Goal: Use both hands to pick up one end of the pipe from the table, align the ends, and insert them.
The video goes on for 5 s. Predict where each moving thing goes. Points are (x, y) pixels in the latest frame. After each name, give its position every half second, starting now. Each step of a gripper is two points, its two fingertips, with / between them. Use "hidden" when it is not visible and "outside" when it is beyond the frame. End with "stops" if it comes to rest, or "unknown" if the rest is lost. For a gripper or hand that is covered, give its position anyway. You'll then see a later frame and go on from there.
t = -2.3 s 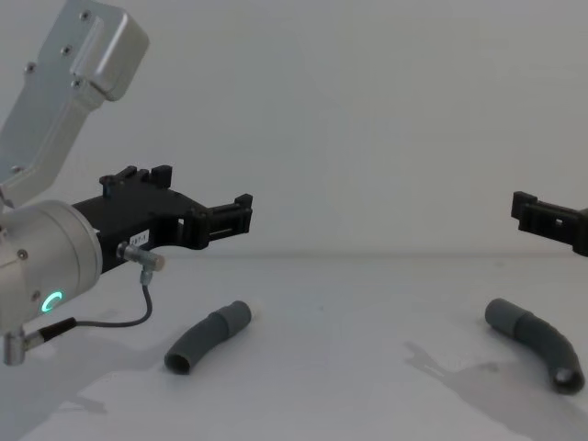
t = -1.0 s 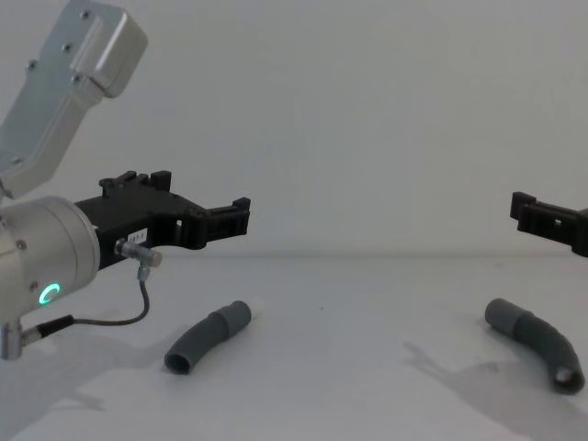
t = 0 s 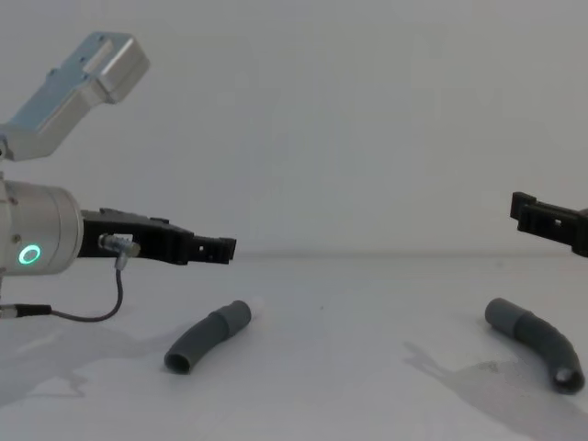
robot's left gripper: (163, 222)/(228, 243) (166, 246)/(226, 268) (176, 259)/(235, 281) (185, 275)/(243, 298) (189, 288)/(247, 311) (191, 290)/(249, 314) (195, 298)/(250, 319) (208, 305)/(238, 316) (212, 308)/(232, 315) stops

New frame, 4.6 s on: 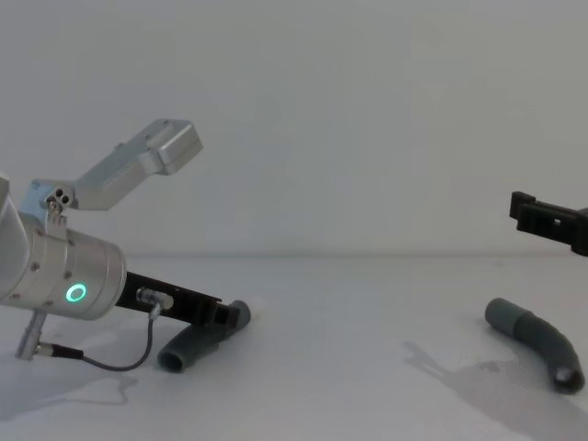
gray hose with white connector: (209, 333) (209, 333) (209, 333) (209, 333) (209, 333) (209, 333) (209, 333) (209, 333) (209, 333) (210, 329) (215, 293)
gray hose with gray socket: (539, 341) (539, 341) (539, 341) (539, 341) (539, 341) (537, 341) (534, 341) (531, 341) (524, 343) (521, 337) (520, 296)
robot's left gripper: (212, 308)/(232, 315) (212, 308)/(232, 315) (212, 308)/(232, 315) (212, 308)/(232, 315) (213, 308)/(232, 315) (213, 308)/(232, 315) (213, 308)/(232, 315) (213, 308)/(232, 315) (212, 308)/(232, 315) (213, 308)/(232, 315) (218, 271)/(237, 279)
robot's right gripper: (521, 210)/outside (513, 221)/outside (524, 258)/outside (519, 294)/outside (514, 313)/(582, 298) (502, 329)/(568, 315) (495, 344)/(561, 331) (496, 349)/(550, 338) (512, 347)/(535, 343) (515, 347)/(533, 343) (513, 304)/(531, 300)

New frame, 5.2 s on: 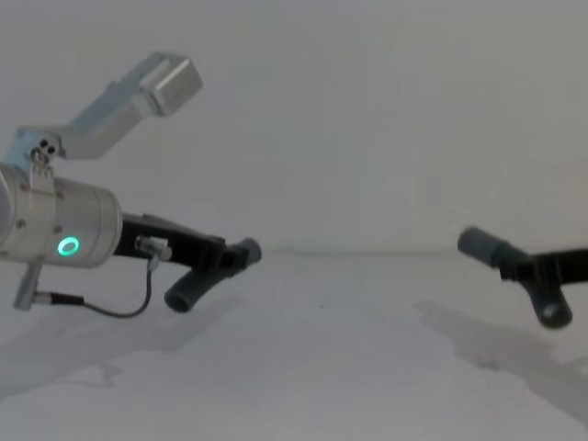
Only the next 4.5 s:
gray hose with white connector: (217, 271) (231, 244) (248, 231) (258, 234) (268, 237) (268, 240) (269, 243) (273, 244) (277, 245) (285, 243)
gray hose with gray socket: (520, 271) (518, 233) (516, 216) (502, 243) (495, 253) (493, 253) (490, 254) (481, 254) (476, 247) (471, 245)
robot's left gripper: (221, 245)/(240, 253) (239, 207)/(256, 218) (259, 203)/(272, 217) (271, 206)/(281, 222) (283, 208)/(290, 227) (280, 215)/(284, 236) (283, 214)/(287, 235) (287, 215)/(291, 236) (292, 215)/(295, 237) (303, 214)/(306, 235)
robot's right gripper: (511, 274)/(529, 269) (509, 218)/(525, 210) (504, 222)/(516, 208) (485, 252)/(491, 233) (479, 262)/(480, 242) (479, 260)/(480, 240) (470, 264)/(471, 244) (459, 263)/(461, 243) (454, 255)/(457, 236) (450, 252)/(453, 234)

